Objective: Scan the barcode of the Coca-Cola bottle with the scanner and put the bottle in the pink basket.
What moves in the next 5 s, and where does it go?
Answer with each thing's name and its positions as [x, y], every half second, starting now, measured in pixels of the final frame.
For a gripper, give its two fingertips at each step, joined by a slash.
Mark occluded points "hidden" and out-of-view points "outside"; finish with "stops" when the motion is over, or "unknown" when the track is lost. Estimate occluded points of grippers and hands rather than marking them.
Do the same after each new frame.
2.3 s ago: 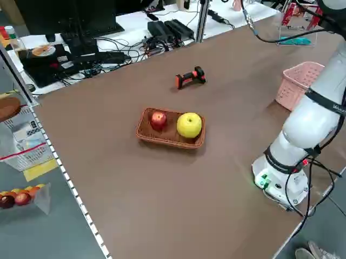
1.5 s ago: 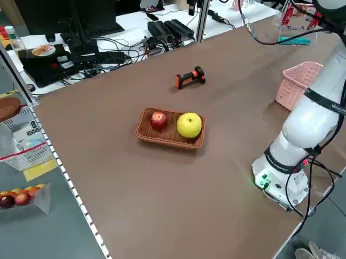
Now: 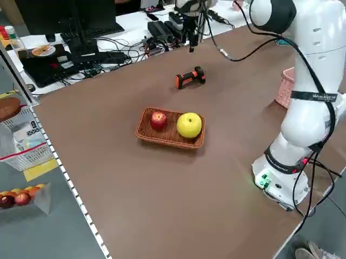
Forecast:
black and orange barcode scanner: [190, 78] [190, 78] [190, 78] [190, 78] [190, 78] [190, 78] [189, 75] [188, 72] [195, 54] [202, 37] [207, 36]
left gripper: [191, 52]/[184, 43] [193, 63]/[185, 53] [194, 72]/[185, 63] [195, 75]/[185, 66] [195, 78]/[185, 68] [195, 80]/[185, 71] [192, 77]/[186, 70] [190, 74]/[186, 70] [197, 57]/[194, 52] [205, 39]/[201, 35] [209, 38]/[206, 34]

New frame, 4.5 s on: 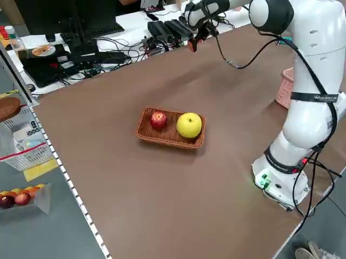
black and orange barcode scanner: [202, 37] [207, 36] [212, 35] [217, 34] [217, 34] [217, 34] [216, 34] [211, 36] [205, 45] [198, 59] [191, 73]
left gripper: [205, 39]/[201, 35] [209, 38]/[206, 34] [214, 37]/[210, 33] [218, 37]/[215, 32] [218, 37]/[215, 32] [218, 37]/[215, 32] [218, 37]/[214, 32] [214, 39]/[209, 34] [207, 48]/[203, 43] [200, 62]/[196, 57] [192, 76]/[189, 71]

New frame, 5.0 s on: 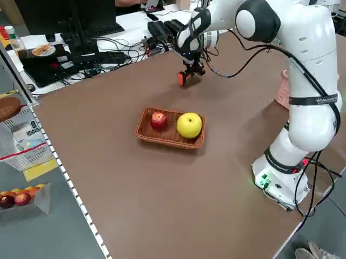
left gripper: [192, 76]/[189, 71] [194, 78]/[190, 73] [195, 79]/[190, 74] [196, 78]/[188, 71] [197, 76]/[187, 69] [178, 72]/[170, 63] [154, 66]/[148, 58] [145, 56]/[141, 47] [159, 38]/[156, 30] [173, 19]/[170, 12] [184, 10]/[180, 3]

